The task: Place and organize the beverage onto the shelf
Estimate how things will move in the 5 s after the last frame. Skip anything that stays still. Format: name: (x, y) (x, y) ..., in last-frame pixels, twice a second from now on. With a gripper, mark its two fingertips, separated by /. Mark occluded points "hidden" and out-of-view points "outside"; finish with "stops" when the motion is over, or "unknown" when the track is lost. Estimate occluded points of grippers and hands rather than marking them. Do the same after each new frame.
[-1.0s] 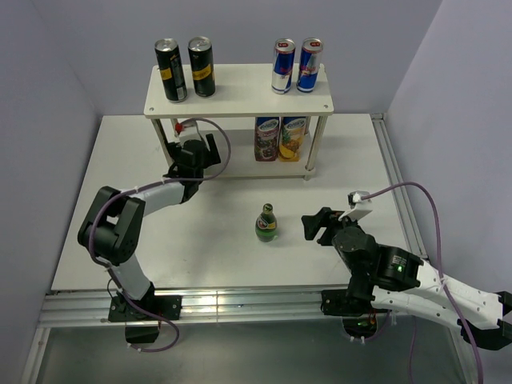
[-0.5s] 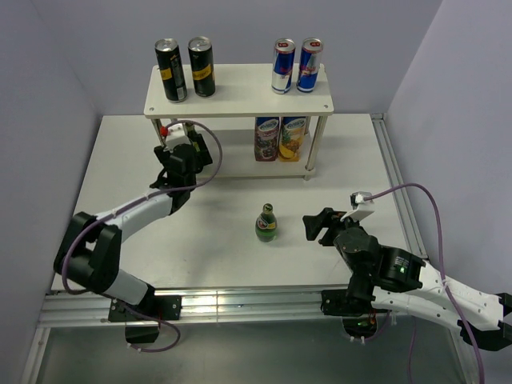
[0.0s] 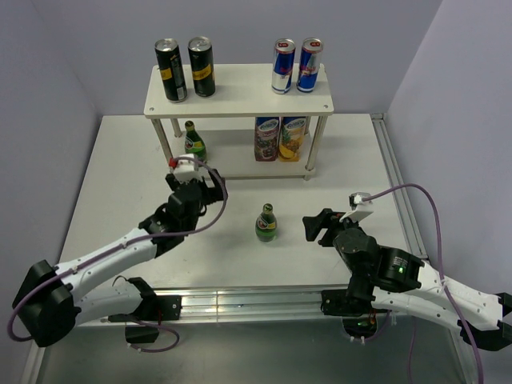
green glass bottle: (266, 224) (266, 224) (267, 223) (267, 222) hidden hidden hidden hidden hidden hidden (220, 147)
robot's left gripper: (195, 181)/(223, 178) (235, 224)/(257, 236) (248, 228)/(271, 242) (258, 217)/(279, 226) (255, 211)/(274, 217) (214, 181)/(234, 182) (212, 165)/(232, 165) (211, 151)/(230, 150) (210, 148)/(229, 147) (209, 146)/(233, 144) (211, 156)/(237, 155)

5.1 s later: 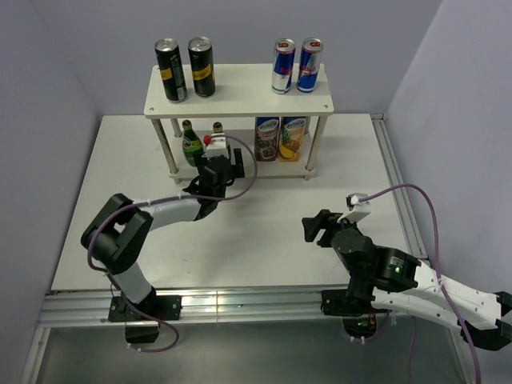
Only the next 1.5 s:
robot's left gripper: (211, 160)/(237, 159) (199, 180)/(228, 178) (164, 171)/(195, 169) (158, 175)/(190, 175)
robot's right gripper: (303, 219)/(324, 219) (303, 218)/(324, 218) (313, 179)/(335, 178) (310, 178)/(334, 174)

